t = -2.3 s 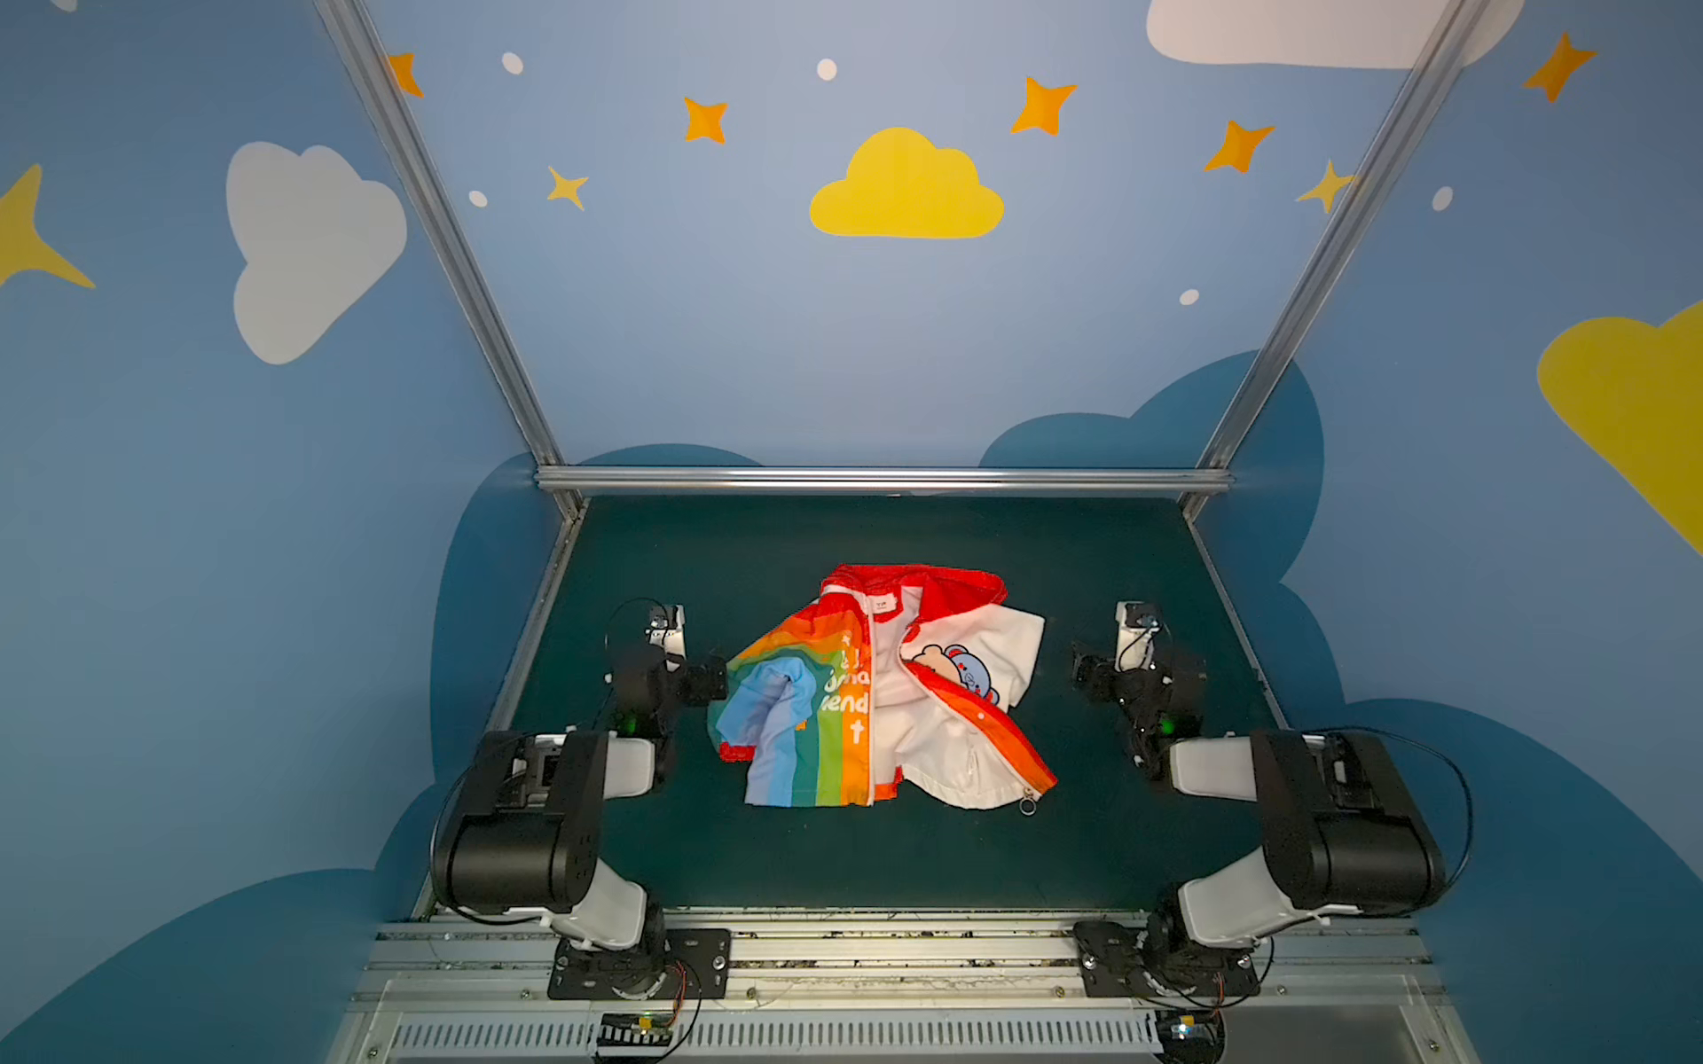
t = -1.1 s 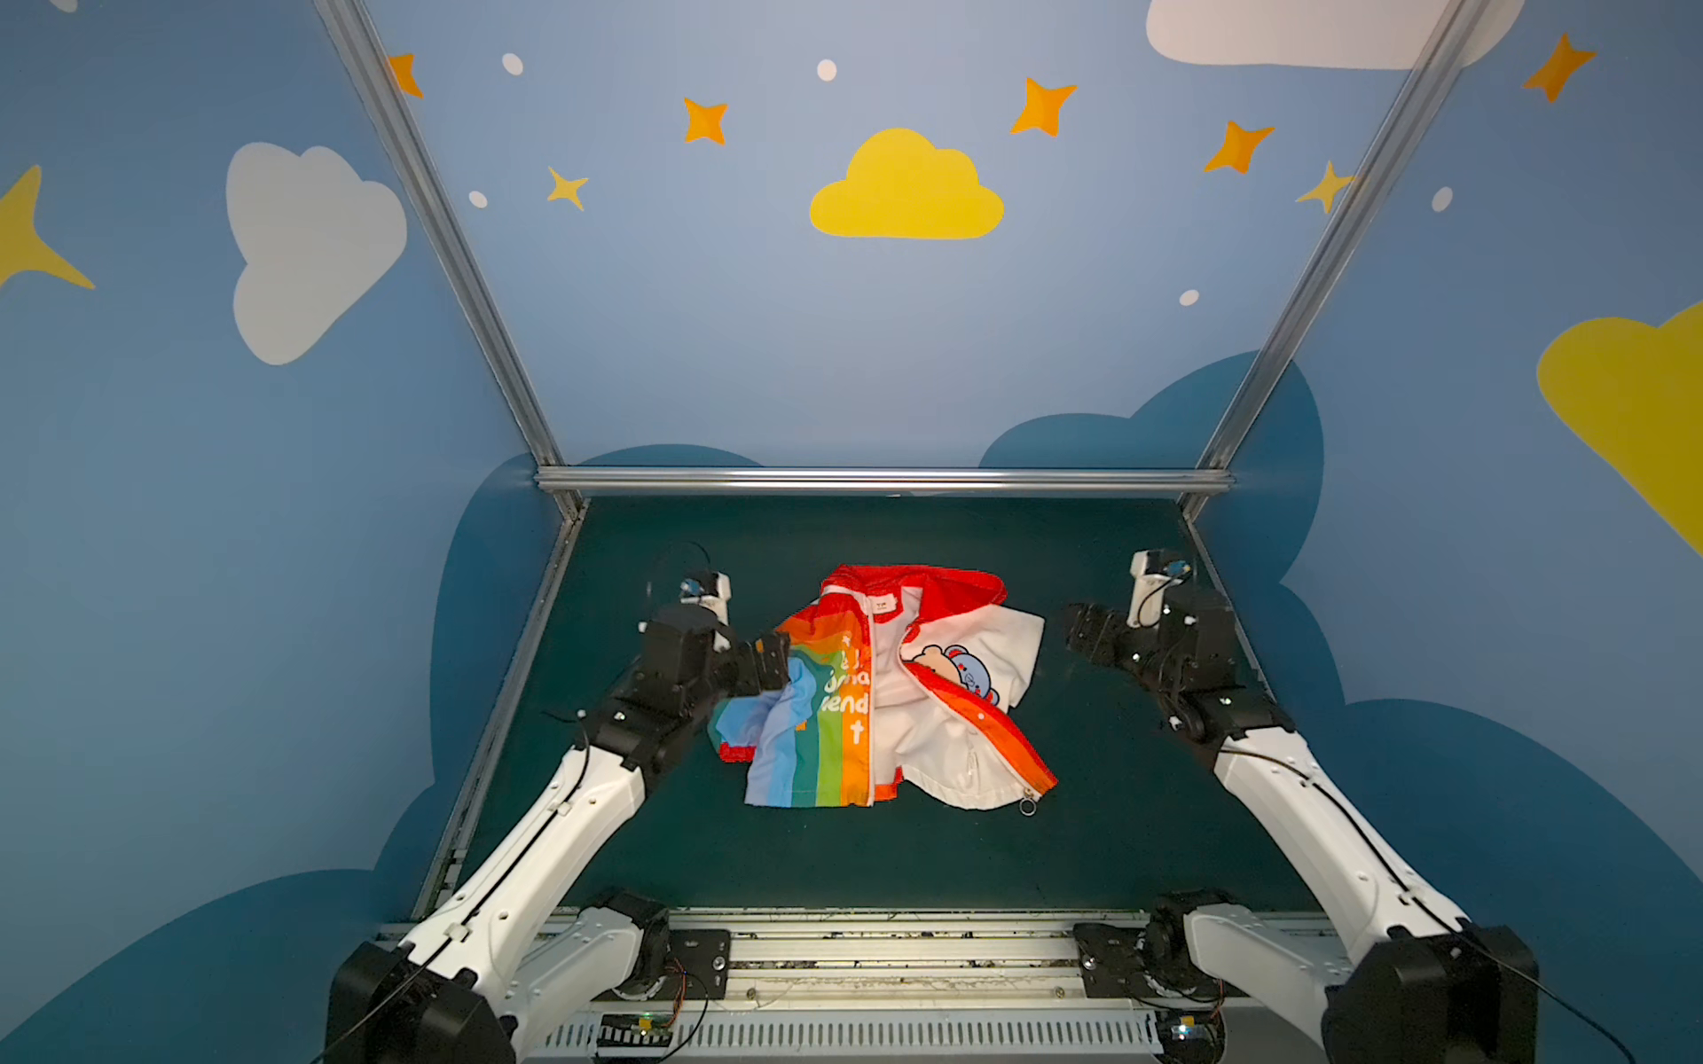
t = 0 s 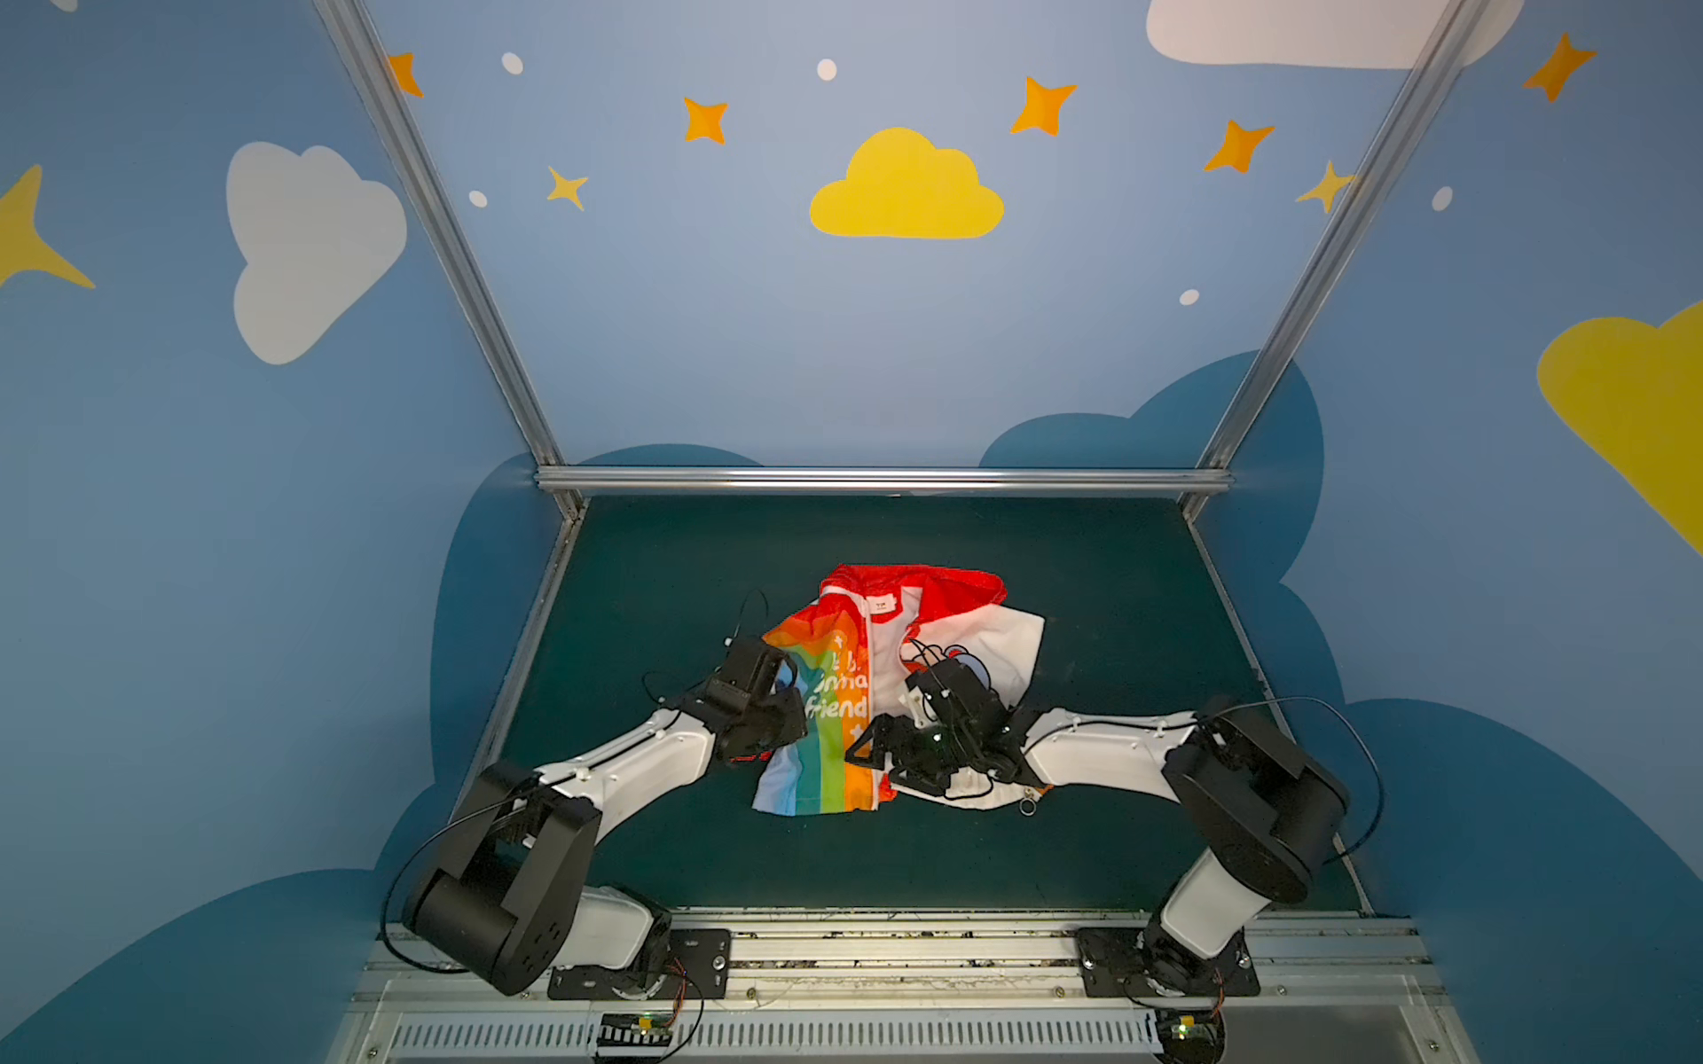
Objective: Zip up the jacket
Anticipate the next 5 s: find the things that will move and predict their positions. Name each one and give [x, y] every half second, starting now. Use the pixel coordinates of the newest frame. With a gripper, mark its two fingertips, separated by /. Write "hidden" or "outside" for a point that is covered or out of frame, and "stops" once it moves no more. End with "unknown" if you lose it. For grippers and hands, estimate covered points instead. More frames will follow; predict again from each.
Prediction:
left gripper: [801, 713]/[801, 729] [783, 716]/[783, 731] [783, 714]/[783, 730] [785, 713]/[785, 729] [785, 713]/[785, 729] [785, 713]/[785, 729] [785, 713]/[785, 729] [785, 713]/[785, 729] [782, 701]/[786, 724] [767, 701]/[791, 728] [770, 734]/[814, 748]
right gripper: [876, 721]/[846, 758] [857, 707]/[828, 744] [850, 711]/[821, 750] [857, 716]/[825, 752] [858, 705]/[821, 733] [866, 695]/[833, 722] [862, 702]/[830, 724] [852, 731]/[831, 746] [843, 762]/[835, 770] [830, 743]/[824, 751] [808, 722]/[802, 728]

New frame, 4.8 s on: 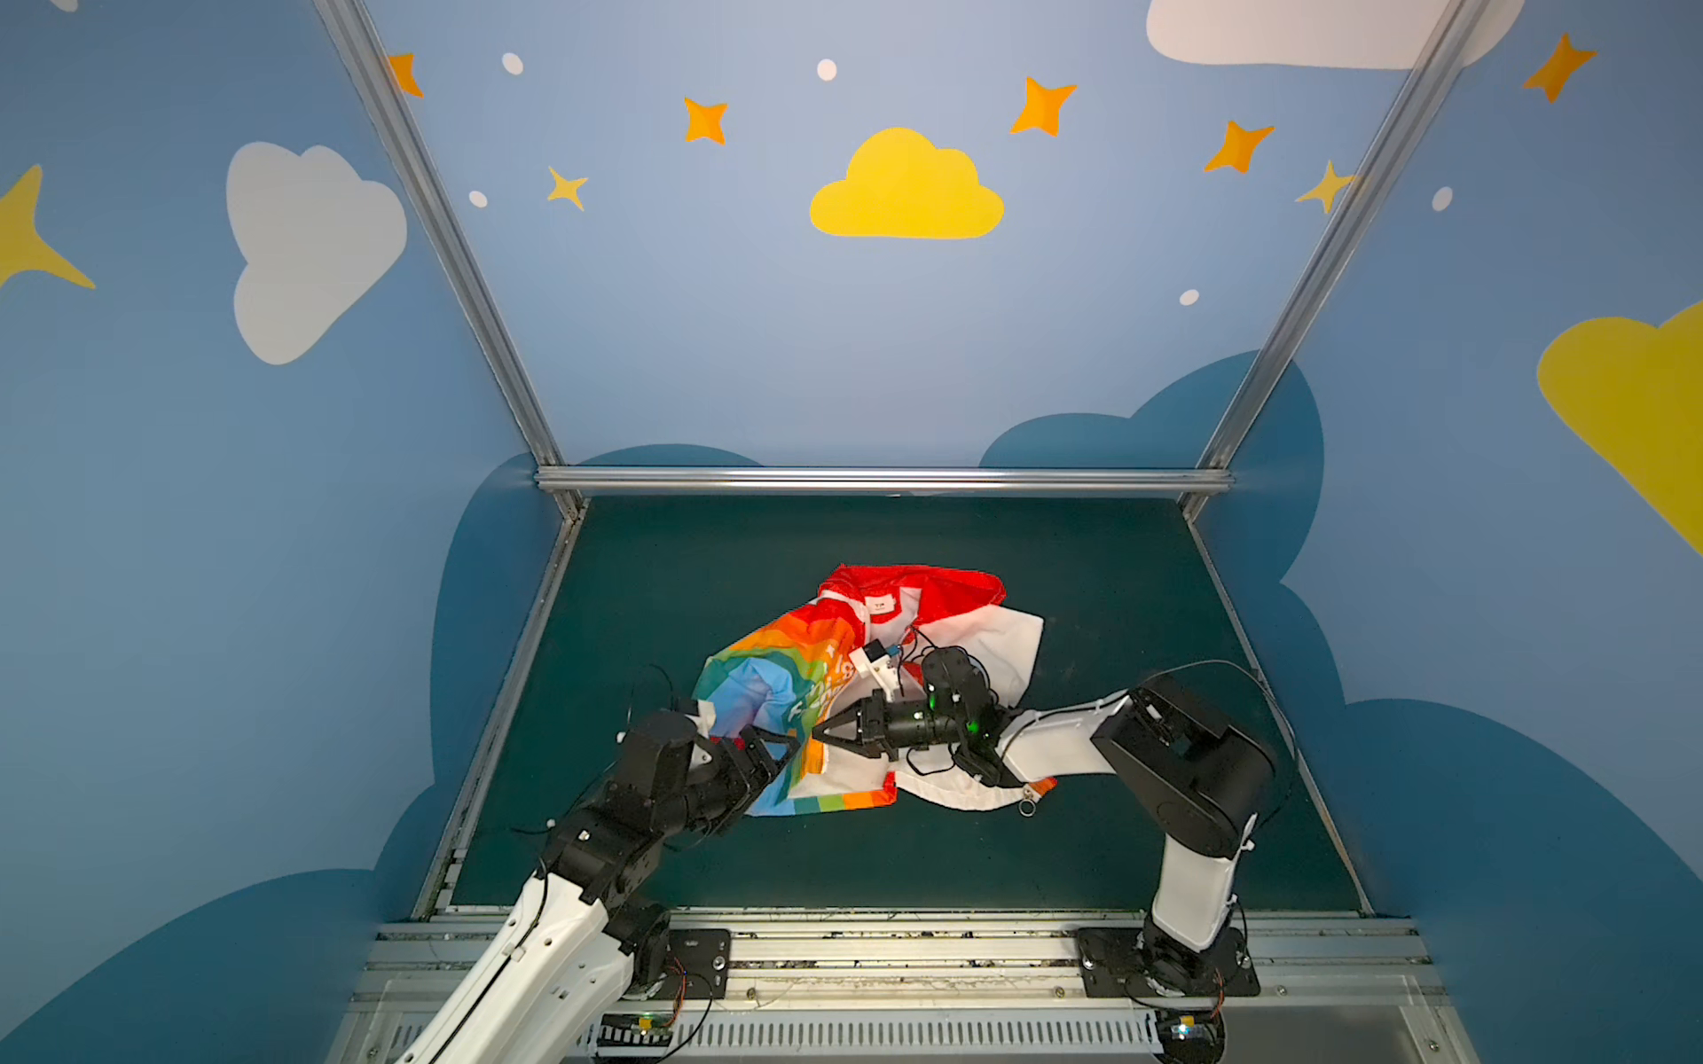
right gripper: [817, 726]/[812, 734] [800, 718]/[795, 724] [800, 719]/[795, 725] [807, 719]/[801, 725] [796, 700]/[790, 706] [795, 710]/[790, 718] [793, 705]/[790, 719] [829, 692]/[813, 717] [920, 699]/[898, 733] [1042, 748]/[1037, 780] [1033, 759]/[1025, 787]

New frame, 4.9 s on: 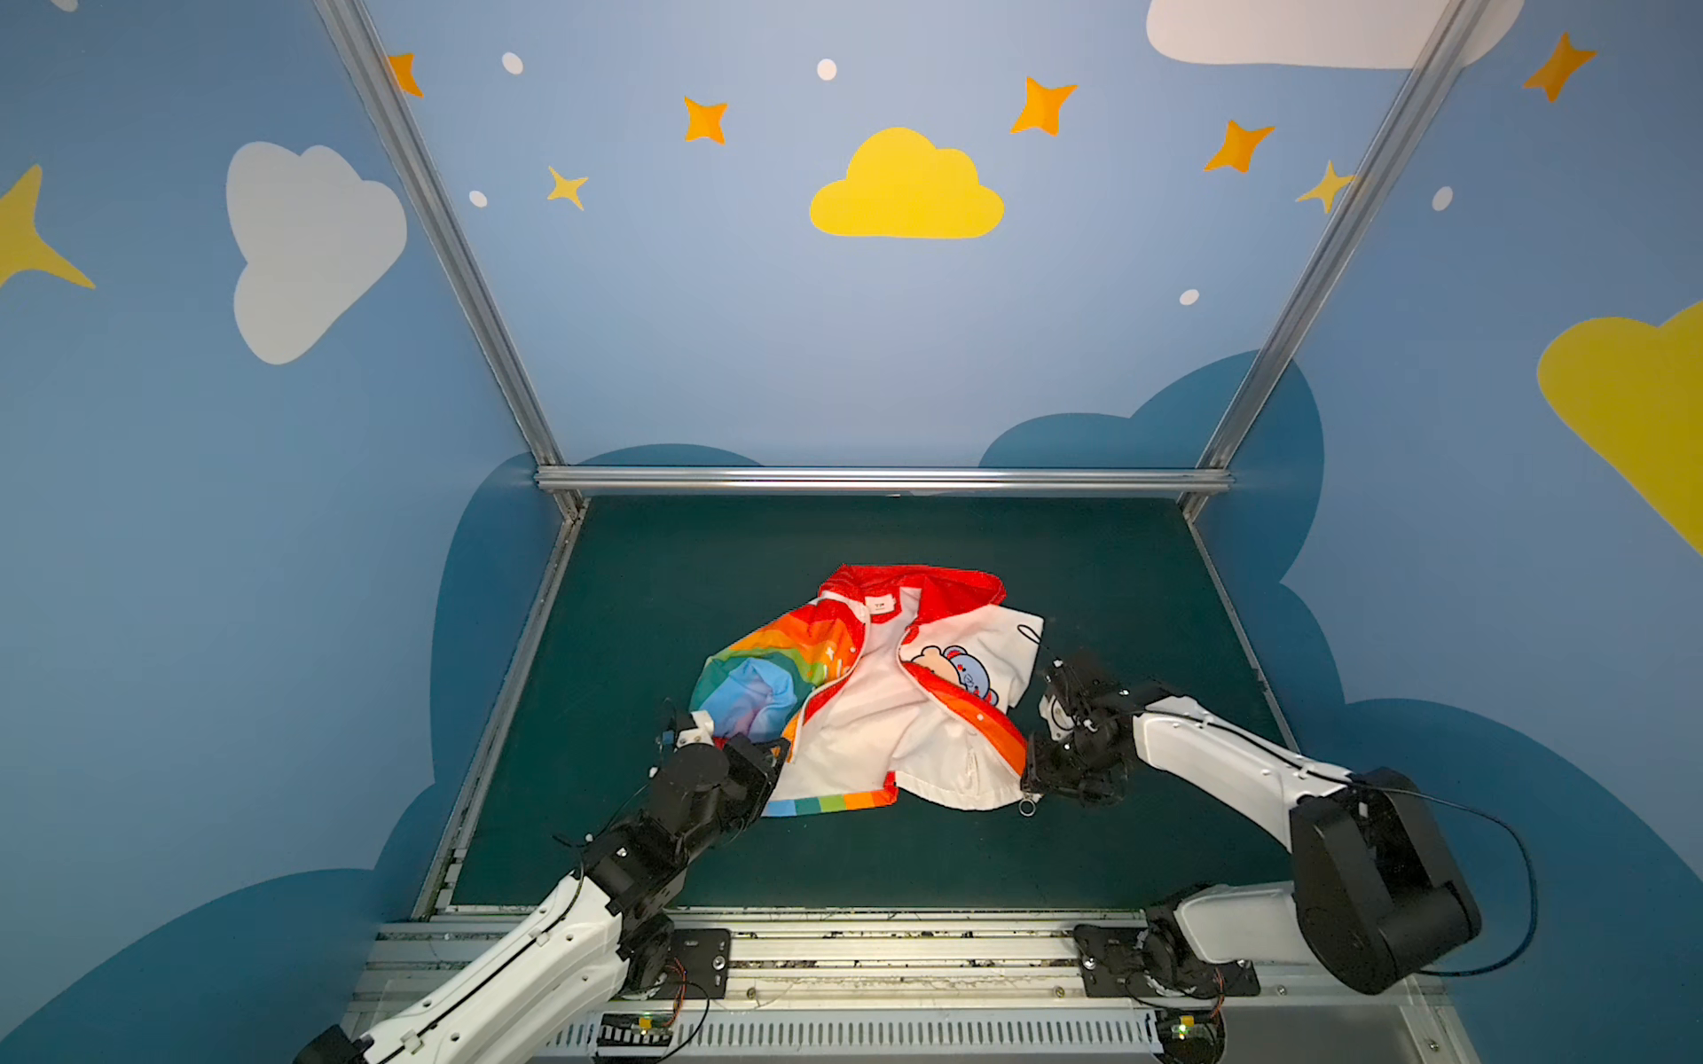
rainbow and white jacket: [873, 692] [873, 692] [873, 692] [873, 692] [871, 687] [862, 680] [855, 677] [851, 686] [851, 702] [860, 726] [868, 721]
left gripper: [782, 742]/[790, 742] [782, 742]/[790, 742] [782, 742]/[790, 742] [782, 742]/[790, 742] [787, 721]/[795, 723] [798, 693]/[806, 695] [799, 647]/[807, 651] [798, 609]/[806, 614] [814, 609]/[822, 614] [862, 591]/[870, 596] [865, 583]/[873, 588]
right gripper: [1032, 758]/[1025, 787] [1035, 761]/[1027, 787] [1025, 761]/[1019, 787] [1029, 774]/[1024, 787] [987, 738]/[982, 747] [919, 668]/[913, 675] [877, 617]/[871, 622] [877, 613]/[872, 618] [876, 620]/[870, 625] [894, 612]/[889, 620] [894, 606]/[889, 614]

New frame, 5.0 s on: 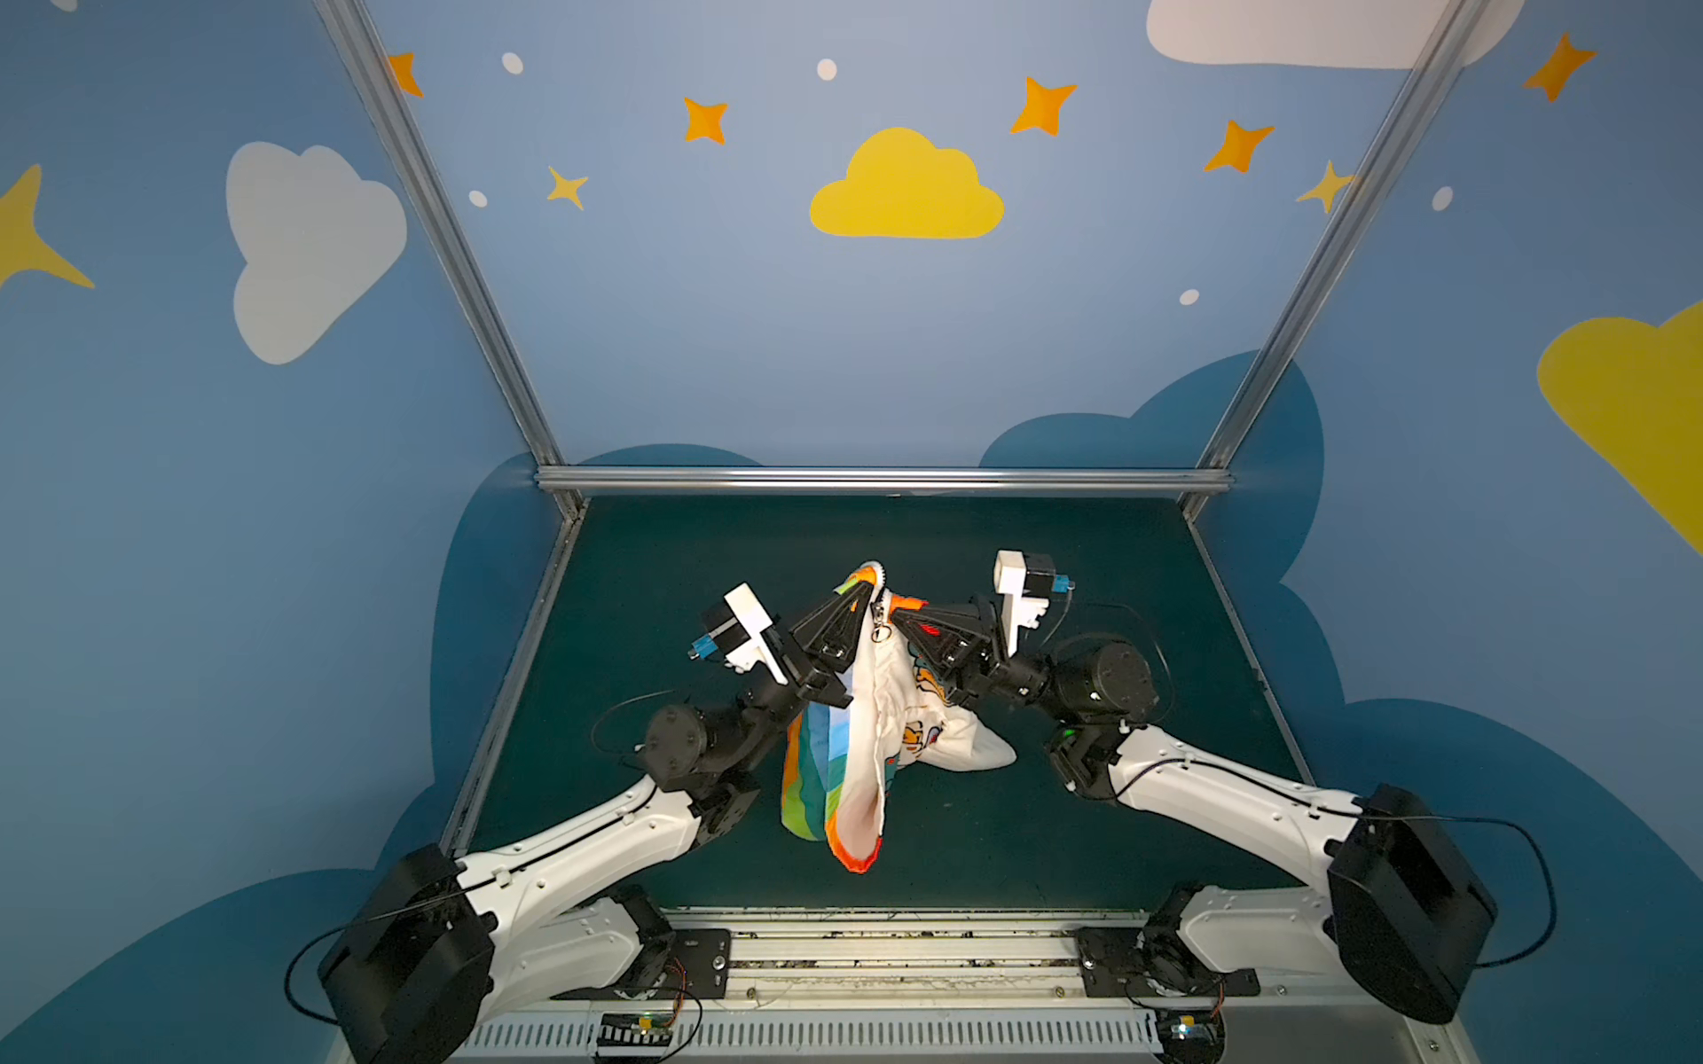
right gripper: [894, 606]/[889, 614] [896, 603]/[891, 611] [895, 601]/[890, 609] [892, 600]/[887, 608] [892, 595]/[887, 603] [894, 594]/[888, 601] [898, 589]/[893, 597] [905, 583]/[899, 591] [905, 583]/[899, 591] [899, 575]/[894, 583] [897, 569]/[891, 577]

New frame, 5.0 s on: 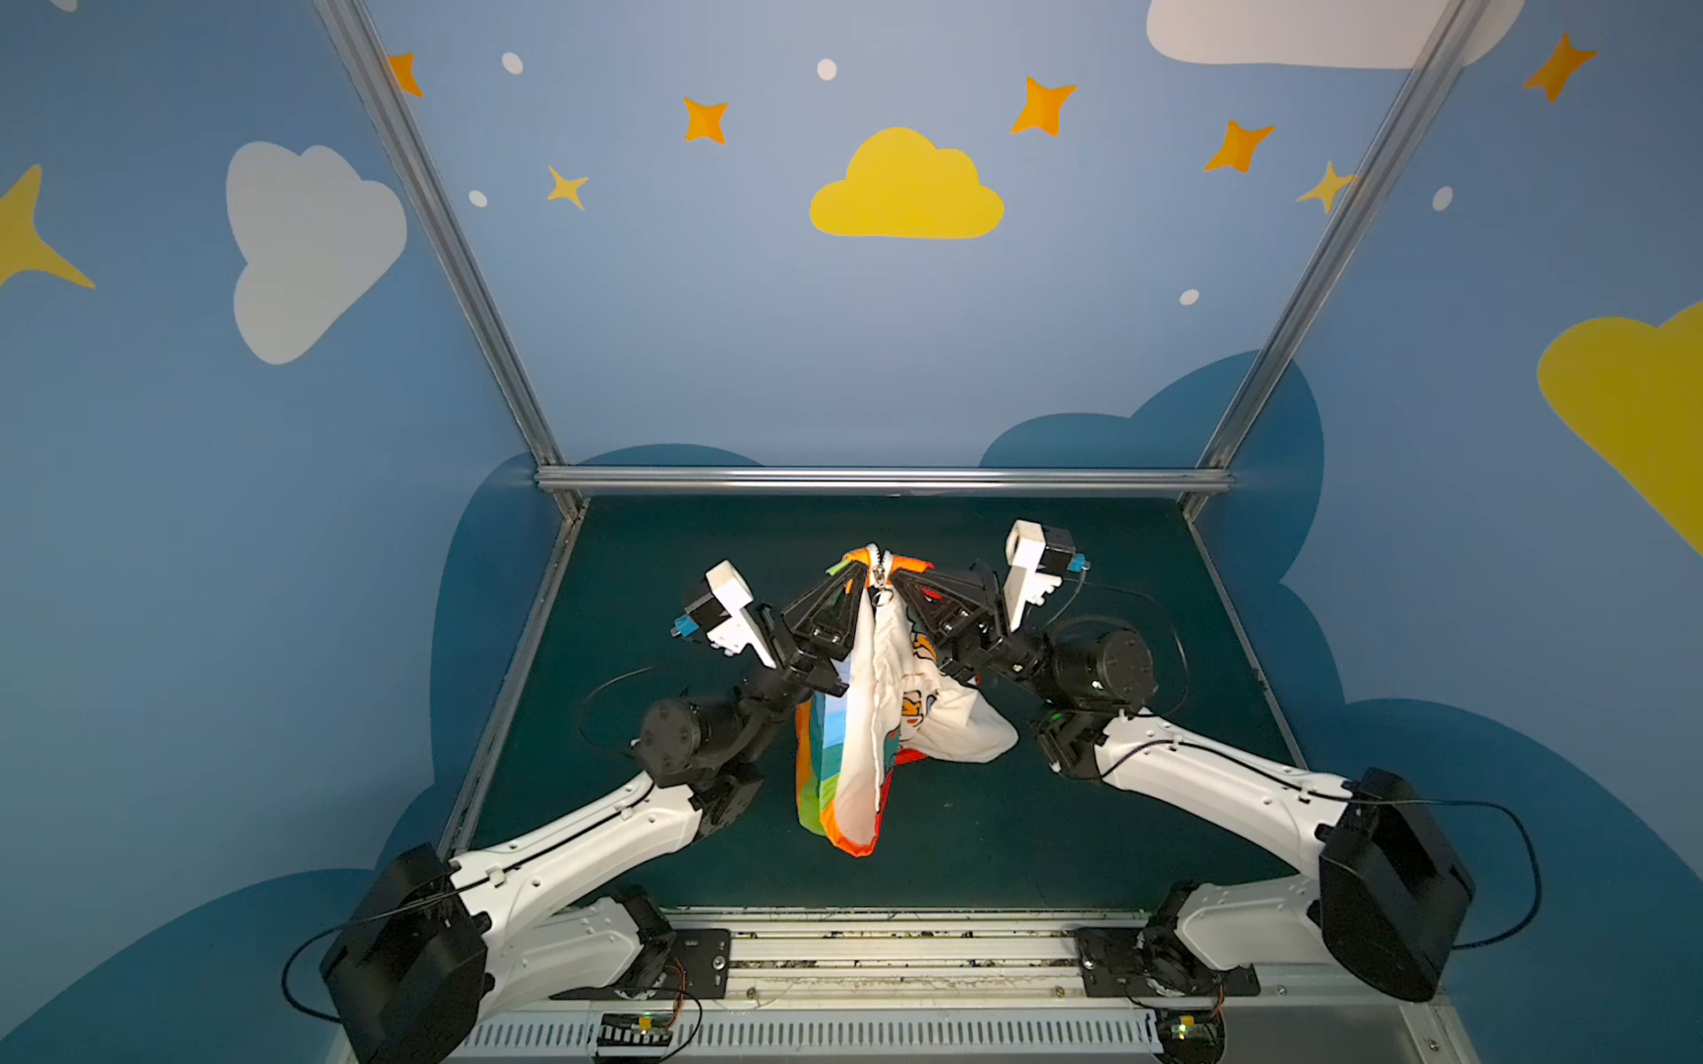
left gripper: [860, 561]/[868, 567] [851, 556]/[860, 561] [851, 553]/[860, 559] [856, 560]/[864, 565] [867, 553]/[875, 559] [858, 551]/[865, 556] [850, 566]/[858, 571] [832, 597]/[840, 602] stops
right gripper: [897, 569]/[891, 577] [889, 567]/[884, 575] [889, 569]/[884, 577] [891, 563]/[886, 571] [893, 548]/[888, 556] [886, 549]/[880, 557] [894, 559]/[880, 569] [909, 595]/[889, 612] [891, 614]/[878, 638] [862, 612]/[870, 632] [850, 595]/[857, 612]

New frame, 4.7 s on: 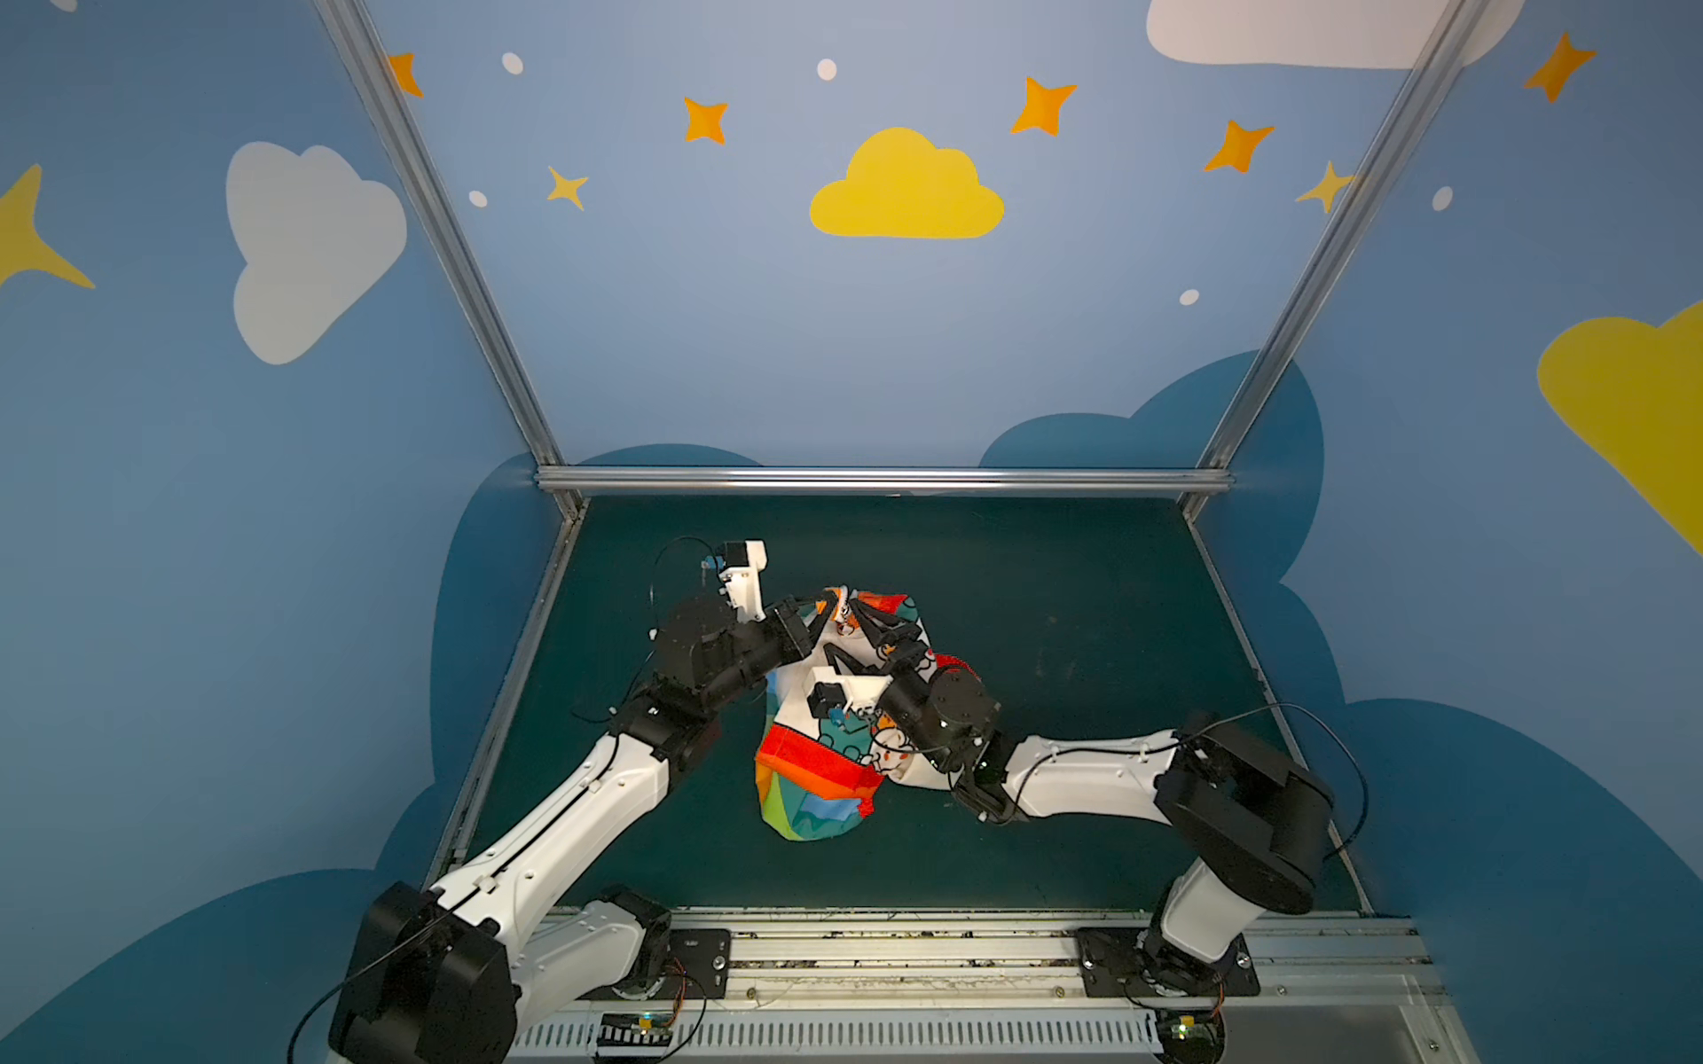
left gripper: [825, 598]/[833, 604] [825, 598]/[833, 604] [825, 598]/[833, 604] [826, 599]/[834, 605] [831, 601]/[839, 606] [840, 605]/[848, 611] [848, 615]/[856, 620] stops
right gripper: [851, 598]/[860, 617] [848, 592]/[855, 609] [850, 594]/[851, 609] [856, 610]/[851, 621] [862, 616]/[855, 625] [876, 619]/[868, 629] [881, 628]/[873, 639] stops

